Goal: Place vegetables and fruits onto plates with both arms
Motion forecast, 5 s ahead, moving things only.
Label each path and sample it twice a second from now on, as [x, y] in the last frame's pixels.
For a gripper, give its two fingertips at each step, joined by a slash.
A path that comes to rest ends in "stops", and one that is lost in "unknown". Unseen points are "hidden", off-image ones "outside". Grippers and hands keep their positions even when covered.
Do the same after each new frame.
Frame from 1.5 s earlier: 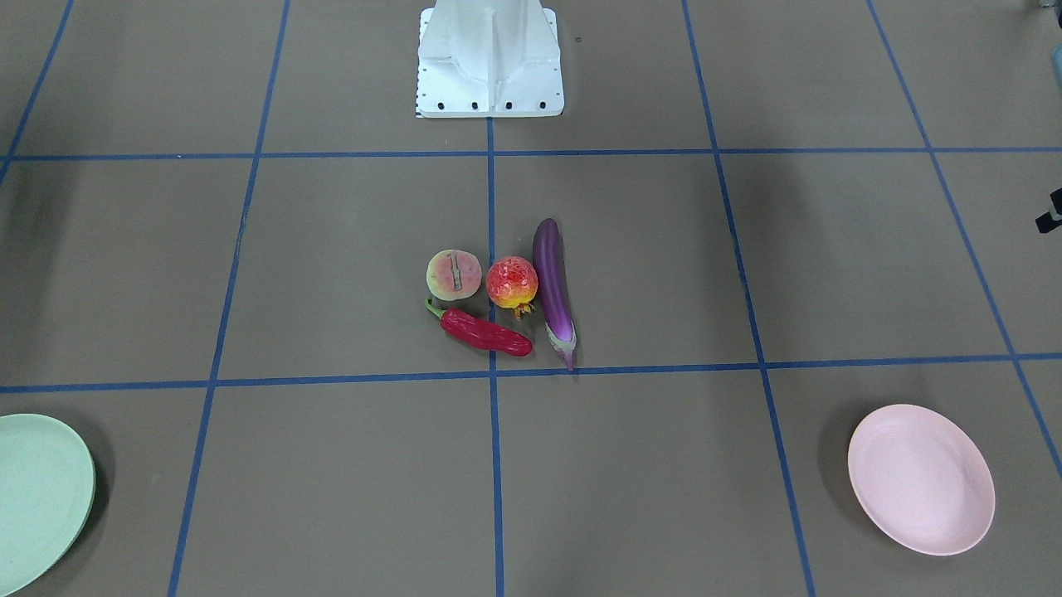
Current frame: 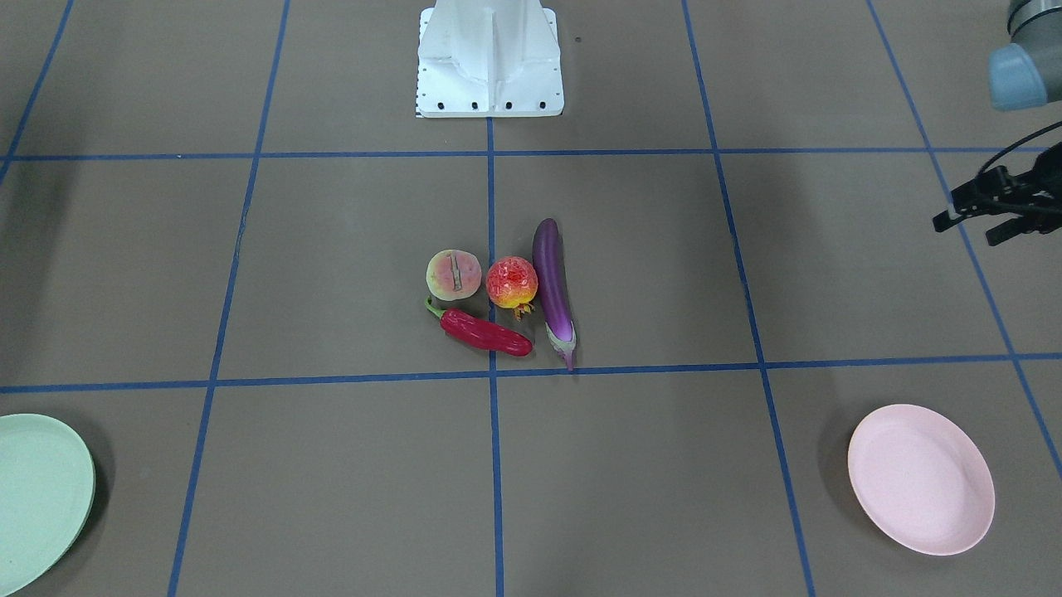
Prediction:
purple eggplant: [554, 290] [554, 290] [554, 290] [554, 290] [554, 290] [570, 313] [586, 338] [728, 375] [917, 416] [951, 463] [957, 493]
red pomegranate: [511, 284] [511, 284] [511, 284] [511, 284] [511, 284] [503, 293] [495, 304] stops
robot's left gripper: [986, 242]/[936, 228] [810, 245]/[760, 233] [635, 227]/[582, 212] [564, 233]/[510, 218] [571, 254]/[519, 238] [552, 265]/[508, 253] [568, 283]/[542, 277] [734, 315]/[707, 315] [897, 367]/[873, 374] [930, 425]/[908, 434] [948, 453]/[913, 466]
robot's right gripper: outside outside outside outside outside outside outside outside outside [29, 239]/outside [151, 259]/[90, 266]

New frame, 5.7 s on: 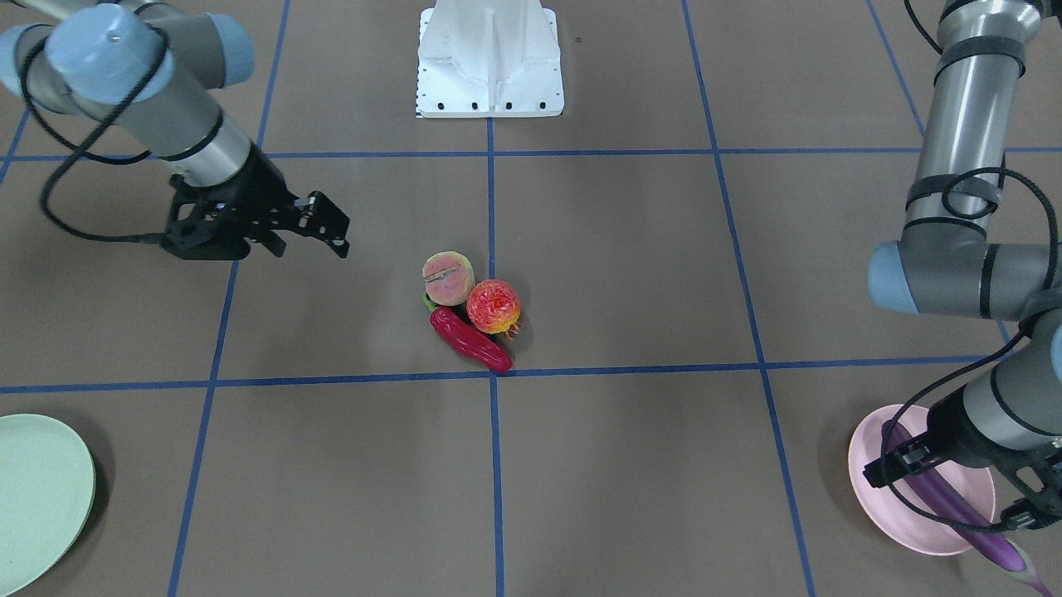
pale pink peach: [448, 277] [448, 277] [448, 277] [448, 277] [448, 277] [448, 277] [441, 279] [424, 285] [350, 318] [197, 397] hidden
robot's left gripper: [924, 454]/[869, 479] [896, 448]/[841, 472] [879, 444]/[825, 468] [868, 440]/[815, 465] [865, 439]/[812, 464] [864, 438]/[811, 464] [863, 438]/[810, 464] [859, 437]/[806, 463] [848, 435]/[796, 462] [794, 418]/[743, 445] [724, 402]/[673, 428]
robot's right gripper: [349, 252]/[291, 251] [442, 254]/[394, 239] [460, 263]/[420, 241] [463, 271]/[425, 246] [465, 277]/[428, 251] [465, 280]/[429, 254] [463, 279]/[433, 258] [455, 280]/[427, 261] [375, 313]/[345, 291] [223, 395]/[189, 367] [85, 459]/[48, 425]

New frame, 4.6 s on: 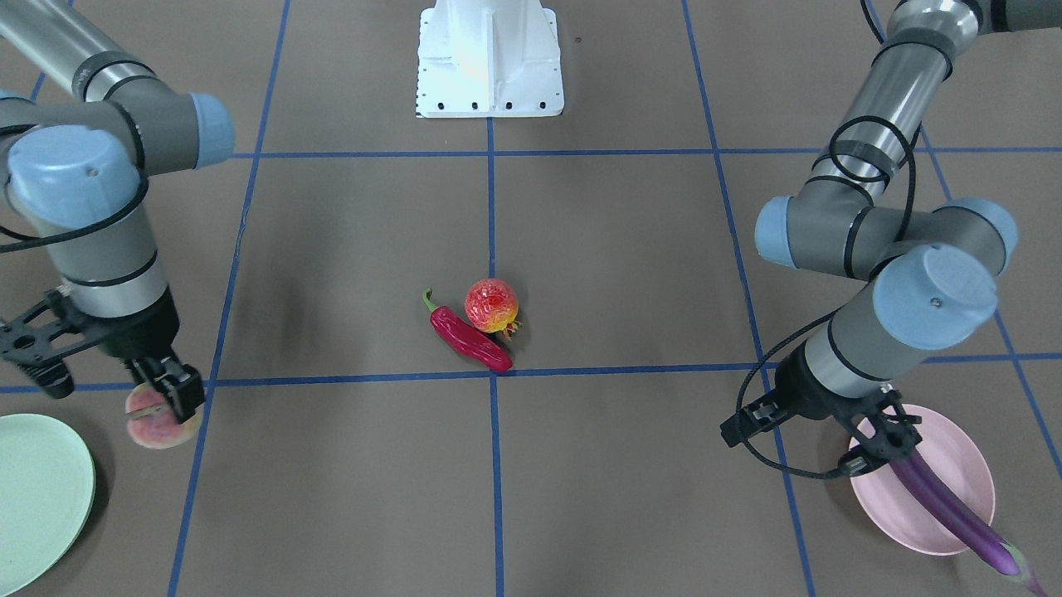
red chili pepper: [468, 338] [468, 338] [468, 338] [468, 338] [468, 338] [468, 338] [465, 342] [459, 350] [524, 402] [666, 458] [840, 491]
robot's left gripper: [778, 414]/[727, 440] [709, 398]/[658, 424] [637, 379]/[585, 406] [559, 353]/[506, 379] [520, 354]/[467, 379] [509, 353]/[458, 377] [490, 350]/[453, 367] [467, 357]/[450, 365] [501, 411]/[482, 422] [712, 495]/[697, 510] [890, 517]/[879, 535]
robot's right gripper: [186, 415]/[150, 385] [67, 468]/[30, 434] [23, 502]/outside outside outside outside outside outside [21, 486]/outside [177, 418]/[126, 391] [280, 360]/[235, 334]

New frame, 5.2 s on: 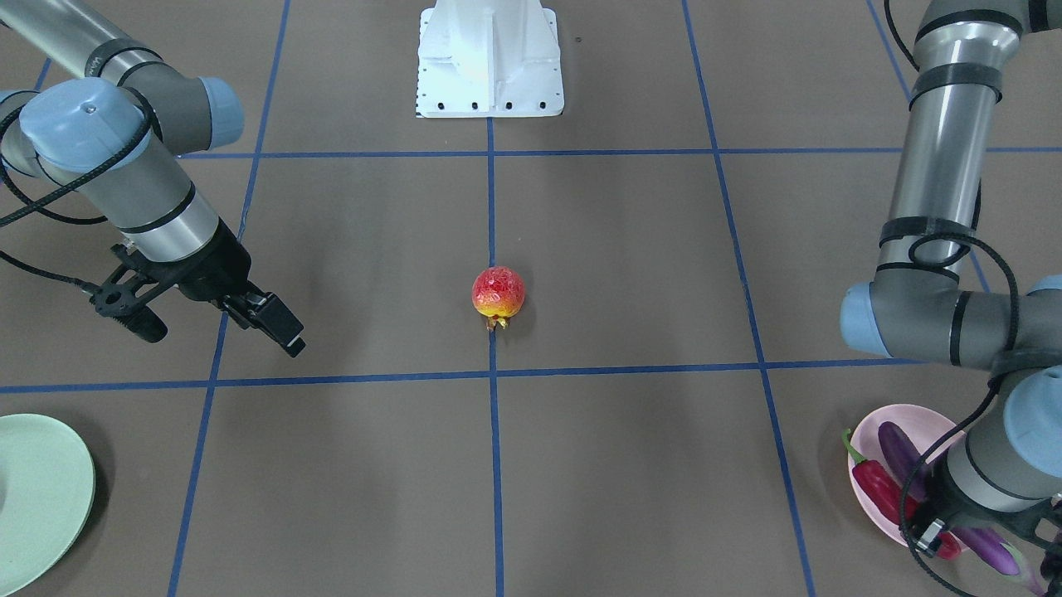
red pomegranate: [498, 294] [498, 294] [498, 294] [498, 294] [498, 294] [498, 294] [498, 294] [498, 294] [499, 296] [483, 306] [367, 369]
robot's left gripper: [916, 515]/[905, 533] [937, 507]/[925, 525] [947, 496]/[917, 533] [947, 500]/[908, 548] [940, 496]/[899, 544] [936, 492]/[895, 540] [935, 489]/[894, 536] [932, 488]/[892, 535] [930, 488]/[890, 535] [927, 488]/[887, 536] [911, 488]/[871, 536]
robot's right gripper: [295, 352]/[250, 326] [308, 345]/[264, 320] [358, 316]/[314, 293] [447, 264]/[409, 241] [497, 270]/[463, 246] [500, 286]/[469, 260] [507, 294]/[476, 267] [510, 299]/[479, 272] [512, 304]/[481, 277] [510, 306]/[483, 284] [421, 362]/[389, 336]

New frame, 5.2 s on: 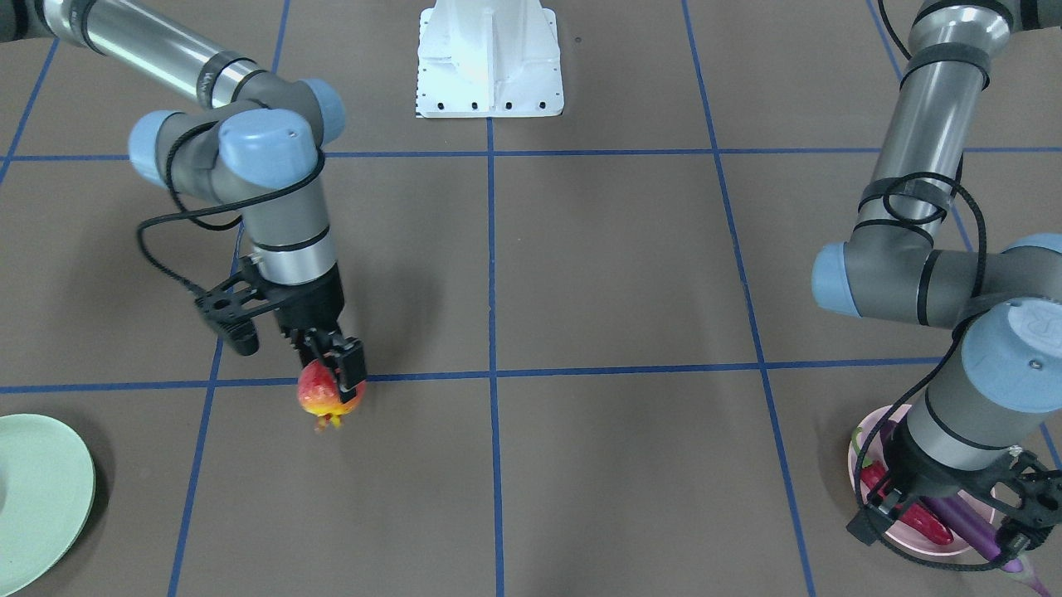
red pomegranate: [329, 390] [204, 431] [79, 473] [8, 498] [10, 501] [12, 503] [22, 503] [42, 501] stops
robot's left gripper: [898, 485]/[858, 533] [855, 474]/[815, 520] [844, 472]/[804, 519] [832, 465]/[793, 513] [826, 463]/[787, 510] [825, 463]/[786, 510] [824, 464]/[785, 511] [819, 457]/[779, 505] [821, 420]/[776, 460] [861, 361]/[804, 381] [905, 305]/[842, 311]
robot's right gripper: [351, 395]/[317, 367] [102, 479]/[64, 443] [34, 496]/outside [41, 497]/[1, 461] [42, 499]/[2, 463] [45, 506]/outside [42, 510]/outside [32, 512]/outside [64, 452]/[4, 423] [67, 372]/outside outside

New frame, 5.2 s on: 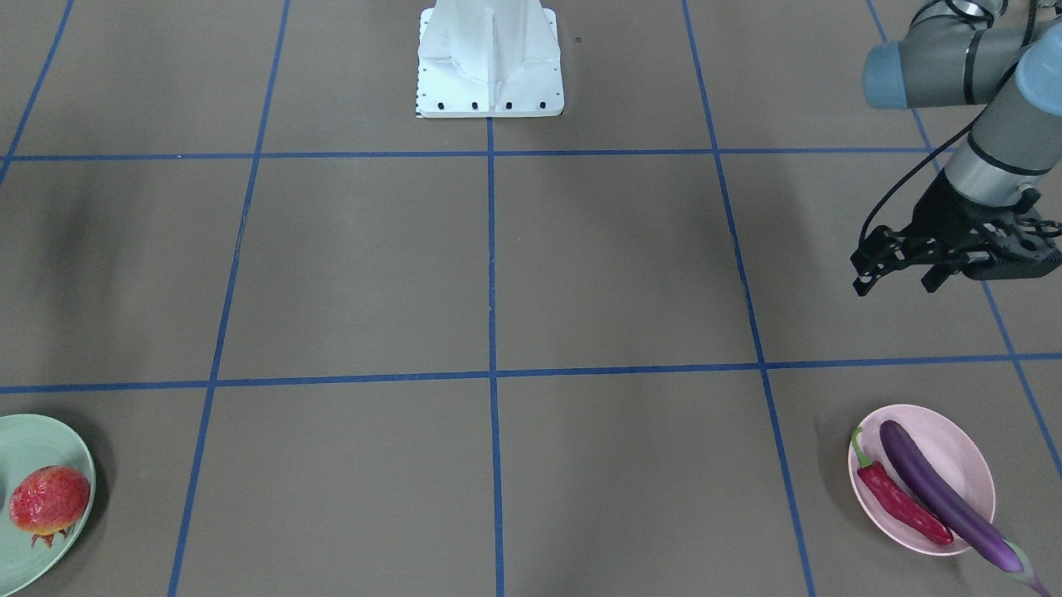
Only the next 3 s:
robot's left gripper: [923, 289]/[860, 292] [1016, 252]/[953, 250] outside/[1027, 234] outside/[1030, 236] outside/[1050, 234] outside/[1055, 233] outside

